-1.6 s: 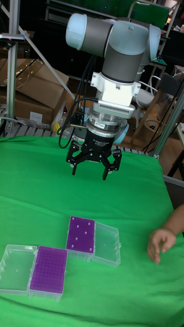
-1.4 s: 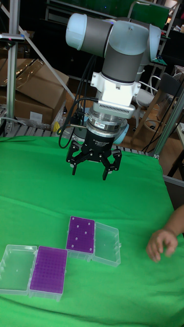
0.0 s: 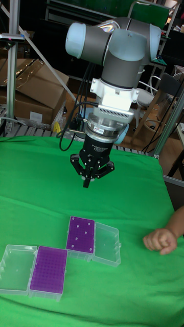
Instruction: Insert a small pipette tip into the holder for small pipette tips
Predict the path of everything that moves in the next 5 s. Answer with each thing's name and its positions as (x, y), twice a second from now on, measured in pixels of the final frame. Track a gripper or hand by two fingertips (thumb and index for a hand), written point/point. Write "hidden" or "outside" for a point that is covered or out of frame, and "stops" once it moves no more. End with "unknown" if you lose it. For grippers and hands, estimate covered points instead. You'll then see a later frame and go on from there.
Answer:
black two-finger gripper: (84, 187)/(87, 188) (83, 193)/(86, 194) (82, 198)/(85, 199) (82, 198)/(86, 199) (82, 199)/(87, 199) (78, 205)/(84, 206) (74, 213)/(80, 214) (73, 216)/(78, 216) (71, 217)/(77, 218) (70, 218)/(76, 218) (70, 219)/(76, 219)
human hand: (161, 253)/(162, 249) (155, 256)/(156, 250) (150, 258)/(150, 253) (145, 259)/(144, 256) (141, 260)/(138, 260) (135, 256)/(129, 255) (128, 251)/(120, 248) (127, 250)/(117, 247) (127, 250)/(117, 246) (126, 249)/(118, 245) (126, 248)/(118, 245)

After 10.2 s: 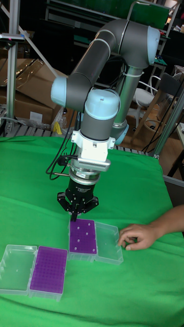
purple pipette tip box with clear lid: (95, 242) (95, 241) (96, 243) (99, 246) (101, 249) stops
purple pipette tip box with clear lid: (33, 272) (33, 272) (33, 272) (33, 272) (33, 272) (34, 271) (35, 268) (38, 256) (40, 250) (41, 249) (41, 249)
small clear pipette tip: (73, 220) (75, 215) (77, 211) (78, 207) (80, 203) (77, 214) (74, 226) (70, 229) (64, 230) (56, 230) (53, 230)
small clear pipette tip: (89, 225) (89, 224) (91, 226) (94, 229) (97, 232) stops
black two-finger gripper: (72, 221)/(75, 222) (74, 214)/(77, 215) (75, 209)/(79, 210) (77, 205)/(80, 206) (78, 201)/(82, 202) (76, 213)/(79, 213) (73, 225)/(76, 225) (69, 227)/(73, 228) (63, 229)/(67, 229) (56, 229)/(59, 229) (52, 229)/(56, 230)
human hand: (126, 249)/(119, 245) (126, 249)/(119, 246) (130, 251)/(122, 249) (134, 255)/(126, 253) (138, 258)/(130, 257) (107, 288)/(92, 280) (77, 316)/(55, 300) (79, 305)/(57, 286) (86, 277)/(66, 262) (98, 237)/(78, 231) (101, 221)/(84, 220)

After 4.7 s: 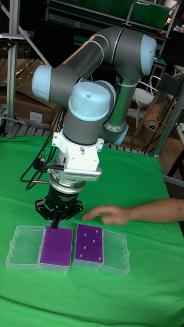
purple pipette tip box with clear lid: (101, 249) (101, 249) (101, 249) (101, 249) (101, 249) (101, 249) (101, 249) (101, 249) (101, 249) (98, 251) (94, 253)
purple pipette tip box with clear lid: (41, 249) (41, 249) (41, 249) (41, 249) (41, 249) (41, 249) (41, 249) (41, 249) (41, 249) (38, 249) (35, 249)
small clear pipette tip: (53, 230) (53, 231) (53, 231) (53, 232) (52, 233) (52, 234) (51, 234) (51, 234) (51, 234) (49, 235) (46, 235)
small clear pipette tip: (97, 232) (97, 232) (97, 232) (97, 232) (97, 232) (97, 232) (97, 232) (97, 232) (97, 232) (93, 233) (89, 235)
black two-finger gripper: (53, 229)/(56, 229) (52, 229)/(56, 230) (52, 230)/(55, 231) (51, 231)/(55, 231) (50, 232)/(56, 232) (49, 233)/(56, 233) (53, 232)/(61, 232) (60, 231)/(68, 231) (67, 230)/(75, 231) (72, 231)/(80, 232) (77, 234)/(84, 235)
human hand: (103, 221)/(83, 219) (100, 221)/(85, 221) (97, 222)/(88, 223) (95, 222)/(89, 225) (95, 222)/(89, 225) (95, 222)/(89, 225) (97, 223)/(93, 226) (102, 224)/(98, 226) (107, 225)/(104, 227) (111, 230)/(107, 232) (114, 236)/(110, 239)

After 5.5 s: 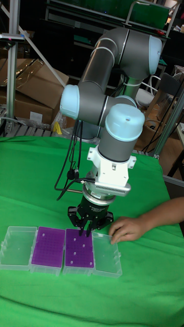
black two-finger gripper: (80, 236)/(87, 236) (81, 236)/(88, 236) (81, 235)/(88, 236) (81, 236)/(88, 237) (81, 237)/(87, 238) (82, 237)/(87, 238) (82, 238)/(86, 239) (83, 238)/(86, 239) (83, 237)/(86, 237) stops
human hand: (116, 241)/(112, 244) (116, 241)/(111, 244) (116, 240)/(110, 244) (115, 240)/(109, 244) (115, 240)/(108, 243) (115, 240)/(108, 243) (115, 240)/(108, 243) (115, 240)/(108, 243) (115, 240)/(109, 244) stops

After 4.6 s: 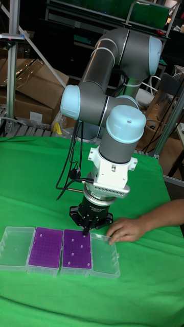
purple pipette tip box with clear lid: (89, 255) (89, 255) (89, 255) (89, 255) (89, 255) (89, 254) (88, 254) (88, 253) (91, 255) (93, 257) (94, 259)
small clear pipette tip: (84, 236) (84, 236) (84, 236) (84, 237) (84, 237) (84, 237) (84, 236) (84, 235) (84, 232) (79, 231) (67, 233)
black two-finger gripper: (84, 235)/(86, 235) (83, 236)/(87, 236) (82, 237)/(87, 237) (82, 237)/(87, 238) (82, 238)/(86, 239) (83, 238)/(86, 239) (83, 236)/(86, 237) (83, 235)/(86, 236) (83, 231)/(86, 232) (78, 229)/(82, 230) (65, 231)/(69, 232)
human hand: (116, 241)/(110, 245) (115, 241)/(110, 245) (115, 241)/(110, 245) (115, 242)/(110, 245) (115, 242)/(110, 245) (116, 242)/(110, 245) (116, 242)/(111, 245) (116, 243)/(111, 245) (118, 244)/(113, 246) (120, 246)/(115, 248) (122, 248)/(117, 251)

